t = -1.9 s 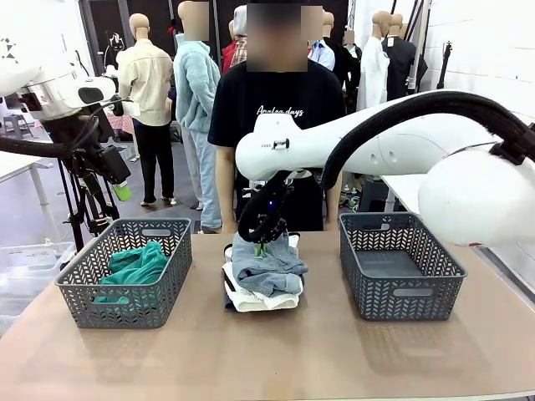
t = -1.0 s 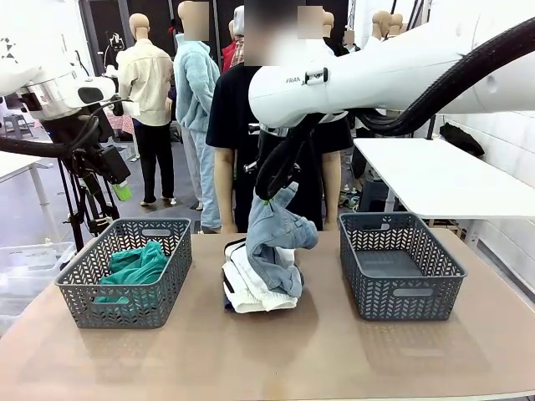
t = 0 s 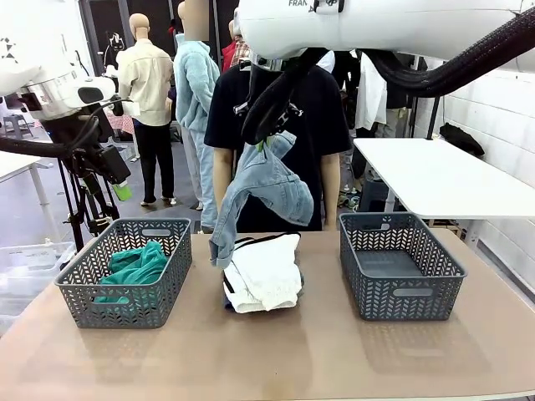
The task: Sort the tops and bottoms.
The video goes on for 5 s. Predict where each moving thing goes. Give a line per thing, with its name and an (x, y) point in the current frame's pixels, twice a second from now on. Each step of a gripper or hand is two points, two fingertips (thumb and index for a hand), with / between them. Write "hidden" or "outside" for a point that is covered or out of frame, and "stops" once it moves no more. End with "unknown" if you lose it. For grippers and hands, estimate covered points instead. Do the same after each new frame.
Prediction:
light blue denim shorts: (262, 192) (264, 203) (266, 213) (266, 213) (266, 213) (266, 213) (266, 213) (266, 213) (293, 168) (357, 148) (359, 157)
hand on the right: (324, 239)/(329, 250) outside outside (346, 226)/(353, 236) (383, 183)/(392, 187) (399, 159)/(407, 170) (387, 167)/(394, 185) (390, 169)/(396, 186) (388, 165)/(392, 182) outside outside
robot's right gripper: (264, 149)/(261, 149) (265, 151)/(262, 151) (265, 151)/(262, 151) (265, 151)/(262, 151) (265, 151)/(262, 151) (265, 151)/(262, 151) (265, 151)/(262, 151) (265, 151)/(262, 151) (294, 100)/(291, 100) (370, 75)/(366, 75) (376, 81)/(372, 81)

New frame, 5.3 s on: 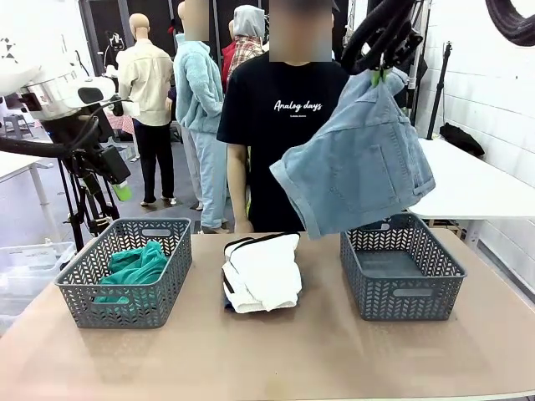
light blue denim shorts: (359, 162) (379, 186) (399, 210) (412, 223) (415, 218) (417, 213) (408, 237) (403, 248) (398, 253) (393, 258) (388, 263)
robot's right gripper: (381, 86)/(378, 86) (428, 79)/(424, 80) (422, 157)/(419, 157) (423, 166)/(419, 166) (430, 166)/(427, 166) (432, 145)/(428, 145) (398, 196)/(395, 196) (390, 216)/(387, 216) (393, 226)/(390, 226) (390, 252)/(387, 253) (384, 243)/(380, 244)

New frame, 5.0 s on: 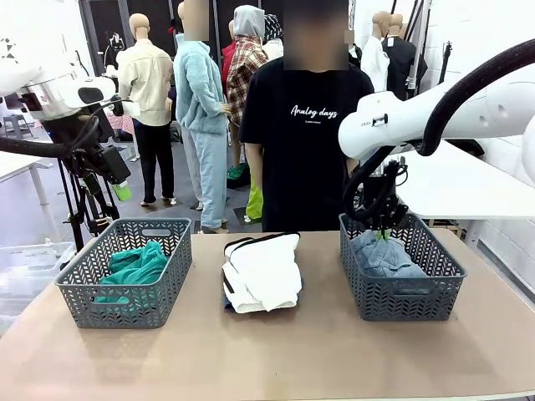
robot's right gripper: (384, 243)/(380, 244) (398, 234)/(380, 236) (409, 231)/(374, 234) (408, 229)/(373, 233) (408, 229)/(373, 233) (408, 229)/(373, 233) (411, 221)/(375, 226) (422, 185)/(393, 195) (394, 188)/(380, 199) (386, 189)/(371, 198) (348, 161)/(338, 168)

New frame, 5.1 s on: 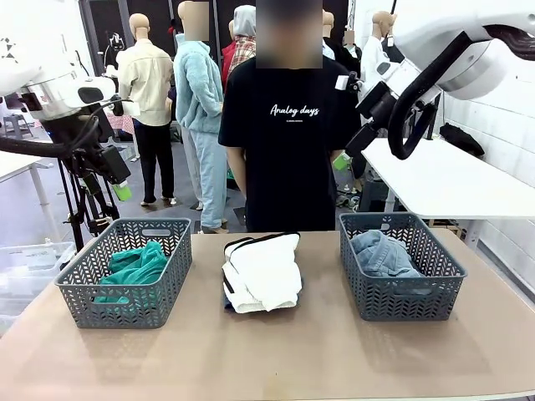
robot's left gripper: (125, 198)/(98, 192) (125, 198)/(98, 192) (125, 198)/(98, 192) (155, 204)/(130, 195) (203, 229)/(177, 218) (205, 226)/(180, 215) (258, 242)/(231, 235) (271, 237)/(241, 233) (291, 237)/(260, 237) (288, 248)/(254, 253) (278, 257)/(244, 262)
robot's right gripper: (345, 159)/(336, 167) (354, 161)/(345, 168) stops

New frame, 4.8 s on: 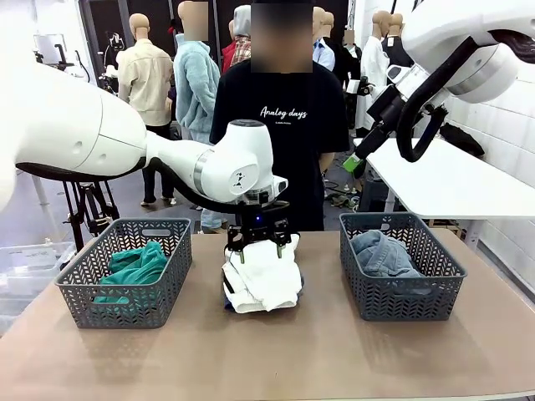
white shorts with black trim: (262, 273) (262, 273) (262, 273) (262, 274) (262, 274) (263, 270) (266, 253) (265, 252) (260, 226) (257, 209) (259, 206)
robot's left gripper: (279, 257)/(245, 261) (277, 258)/(243, 263) (278, 265)/(245, 270) (273, 269)/(250, 272) (264, 271)/(258, 272) (260, 260)/(258, 260) (265, 233)/(263, 234) (264, 236)/(262, 236) (265, 196)/(263, 196) (264, 182)/(261, 182) (267, 175)/(264, 175)
robot's right gripper: (356, 162)/(346, 169) (356, 162)/(346, 169) (356, 162)/(346, 169) (356, 162)/(346, 169) (356, 162)/(346, 169) (356, 162)/(346, 169) (356, 162)/(346, 169) (358, 158)/(348, 165) (424, 150)/(411, 160) (462, 175)/(450, 187) (469, 185)/(458, 196)

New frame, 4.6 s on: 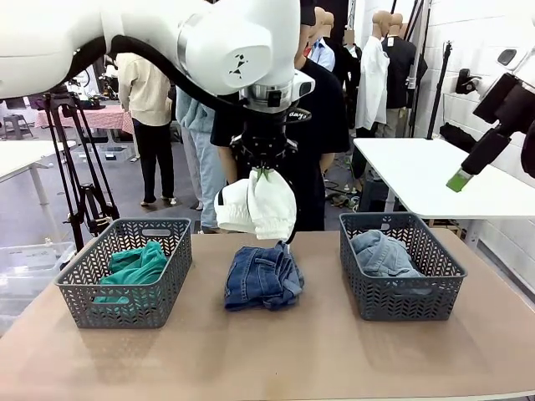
white shorts with black trim: (257, 206) (259, 206) (262, 206) (262, 206) (262, 206) (262, 206) (262, 206) (262, 206) (262, 206) (265, 206) (298, 205)
hand on the right: outside outside outside outside (346, 227)/(350, 237) (381, 201)/(386, 210) (400, 164)/(404, 178) (389, 170)/(394, 189) stops
robot's left gripper: (265, 178)/(262, 178) (266, 176)/(264, 175) (269, 177)/(266, 176) (269, 177)/(266, 176) (269, 177)/(266, 176) (269, 177)/(266, 176) (269, 177)/(266, 176) (269, 177)/(266, 176) (269, 177)/(266, 176) (269, 177)/(266, 177) (318, 177)/(315, 177)
robot's right gripper: (464, 177)/(452, 188) (462, 187)/(450, 198) (467, 181)/(455, 191) (467, 182)/(456, 193) (467, 182)/(456, 193) (467, 182)/(456, 193) (467, 182)/(456, 193) (467, 182)/(456, 193) (469, 181)/(457, 191) (518, 180)/(507, 192) (515, 181)/(504, 193)

